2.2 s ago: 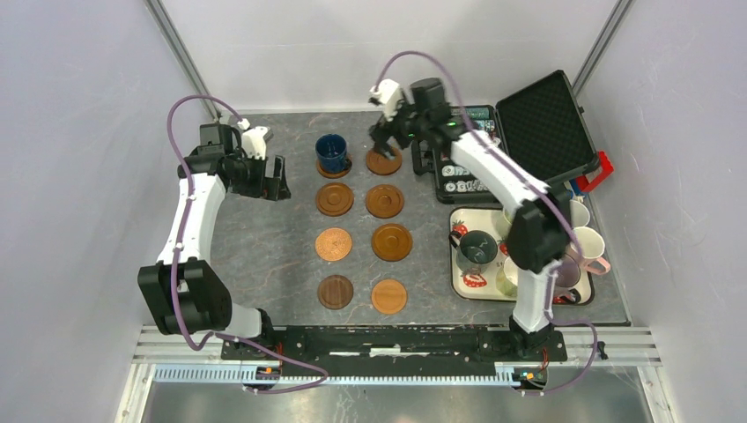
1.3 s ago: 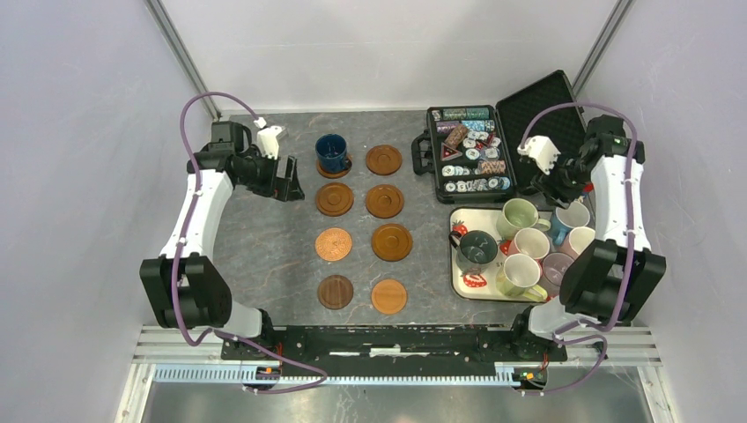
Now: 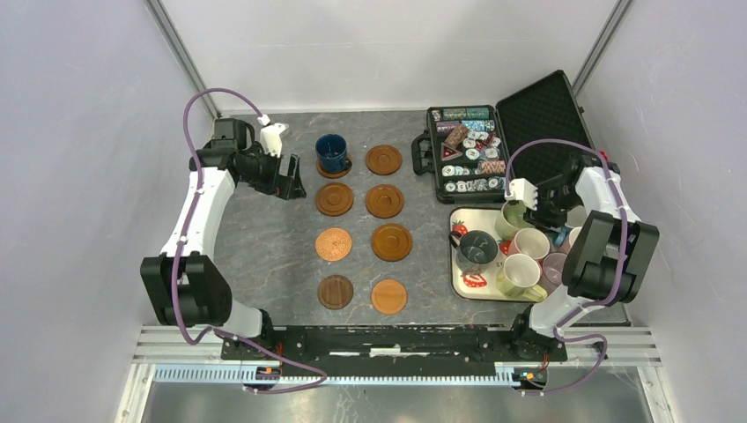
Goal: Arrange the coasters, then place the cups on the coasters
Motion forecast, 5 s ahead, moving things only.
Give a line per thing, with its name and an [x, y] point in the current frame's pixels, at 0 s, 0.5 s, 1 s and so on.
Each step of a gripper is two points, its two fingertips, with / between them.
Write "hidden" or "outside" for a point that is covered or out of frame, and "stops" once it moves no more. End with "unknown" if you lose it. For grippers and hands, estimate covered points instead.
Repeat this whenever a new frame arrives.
light green mug: [514, 220] [511, 221] [514, 174] [430, 128] [390, 148] stops
robot's right gripper: [536, 232]/[537, 218] [534, 227]/[534, 223] [534, 184]/[536, 180] [449, 143]/[451, 140] [407, 159]/[410, 156] [403, 158]/[405, 155] [402, 158]/[405, 156] [400, 158]/[404, 154] [395, 159]/[405, 147] [413, 145]/[429, 123] [459, 212]/[469, 190]

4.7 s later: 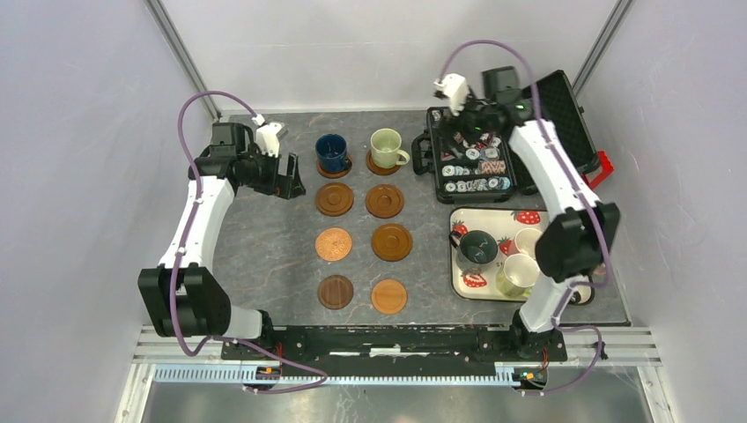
dark grey-green mug: [475, 250] [476, 247] [477, 241] [479, 235] [481, 236] [488, 237] [493, 238] [493, 238] [492, 235] [492, 229] [491, 225]
robot's left gripper: [279, 184]/[305, 191] [289, 192]/[313, 201] [289, 194]/[313, 203] [289, 194]/[313, 203] [289, 194]/[313, 203] [289, 194]/[314, 203] [290, 198]/[314, 208] stops
robot's right gripper: [441, 149]/[459, 126] [454, 232]/[461, 211] [451, 244]/[453, 235] [454, 234]/[454, 230] [469, 246]/[466, 242] [480, 243]/[473, 217] [471, 239]/[490, 225] [466, 257]/[495, 256] [469, 252]/[500, 256] [474, 242]/[505, 247] [483, 240]/[498, 242]

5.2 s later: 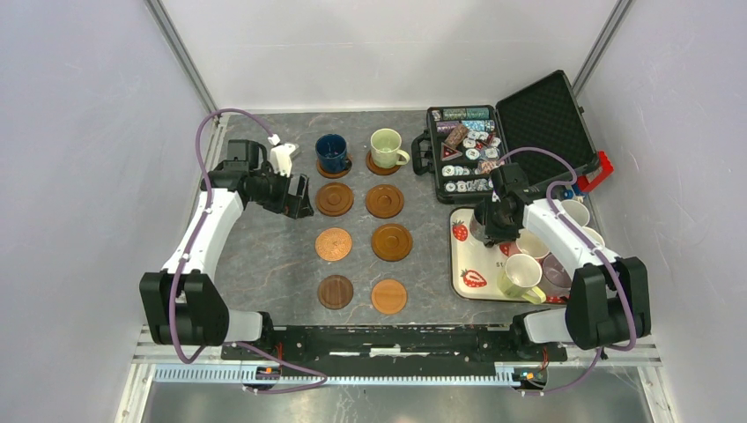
dark grey-green mug: [490, 223] [491, 221] [483, 195] [412, 172] [348, 183] [334, 189] stops
robot's left gripper: [287, 203]/[312, 212] [288, 203]/[312, 212] [288, 199]/[312, 208] [286, 188]/[312, 193] [266, 188]/[293, 185] stops
robot's right gripper: [486, 240]/[496, 241] [489, 241]/[494, 241] [490, 221]/[495, 221] [427, 186]/[430, 183] [368, 193]/[369, 189] [356, 200]/[358, 197] [355, 199]/[357, 196] [354, 200]/[356, 195] [348, 206]/[356, 191] [378, 195]/[391, 176] [418, 225]/[424, 215]

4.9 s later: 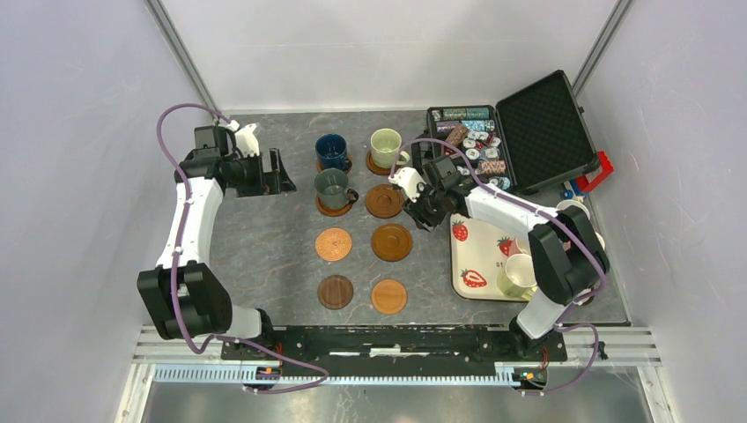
pink mug: [585, 249] [585, 249] [585, 249] [585, 249] [585, 249] [583, 248] [581, 247] [580, 247] [577, 245] [576, 243] [591, 198]
robot's left gripper: [268, 190]/[294, 188] [268, 191]/[294, 188] [267, 192]/[294, 190] [267, 191]/[293, 191] [276, 191]/[300, 194] [297, 187]/[320, 194] [315, 188]/[337, 198] [319, 183]/[341, 194] stops
robot's right gripper: [418, 226]/[424, 215] [417, 227]/[422, 217] [410, 235]/[415, 224] [410, 235]/[419, 217] [466, 165]/[488, 139] [592, 212]/[618, 191] [599, 278]/[620, 256] [592, 275]/[604, 260] [593, 268]/[600, 260] [597, 265]/[600, 262] [620, 240]/[624, 238]

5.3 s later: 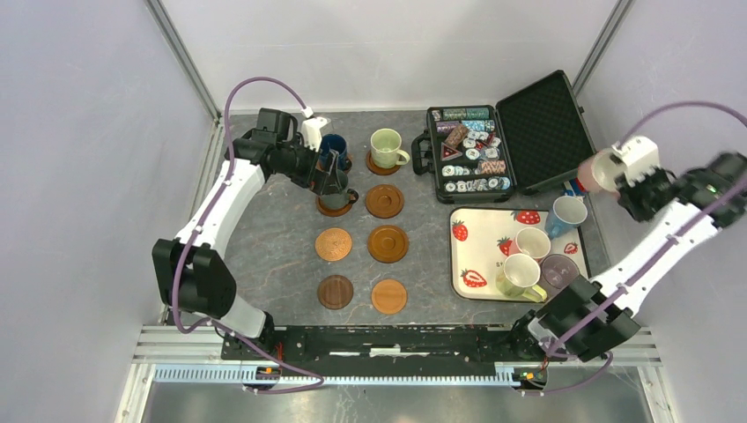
pink mug: [600, 172] [468, 129] [385, 188] stops
robot's left gripper: [318, 179]/[341, 190] [301, 169]/[327, 176] [275, 169]/[305, 173] [275, 172]/[305, 176] [276, 175]/[305, 179] [277, 180]/[306, 184] stops
robot's right gripper: [620, 198]/[624, 195] [484, 150]/[487, 147] [404, 202]/[406, 199] stops

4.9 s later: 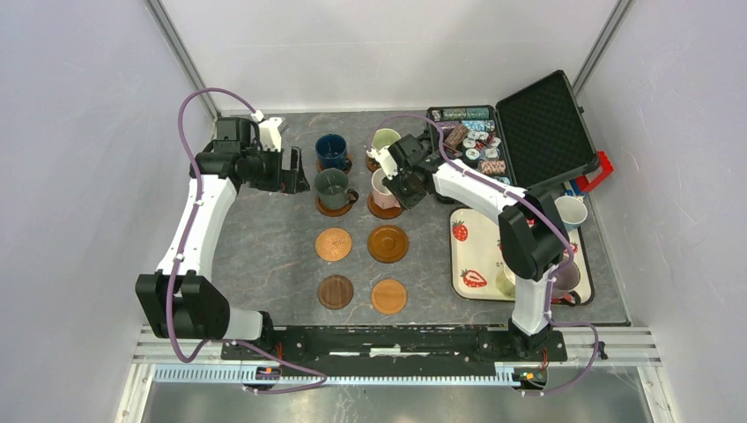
light blue mug: [566, 216] [566, 216] [566, 216] [566, 216] [566, 216] [565, 216] [565, 215] [566, 213] [569, 181] [506, 150] [411, 174]
robot's left gripper: [280, 183]/[308, 187] [280, 183]/[308, 187] [282, 183]/[309, 187] [291, 184]/[316, 189] [300, 183]/[325, 190] [302, 181]/[326, 187] [299, 183]/[325, 190] [299, 183]/[325, 190] [299, 183]/[325, 190] [297, 183]/[323, 189] [287, 180]/[314, 183]
robot's right gripper: [404, 206]/[407, 202] [397, 208]/[410, 196] [410, 208]/[428, 183] [484, 182]/[507, 162] [571, 205]/[600, 195] [553, 230]/[578, 234] [555, 230]/[570, 234] [567, 230]/[567, 230] [582, 205]/[584, 205] [509, 151]/[510, 151] [414, 210]/[415, 209]

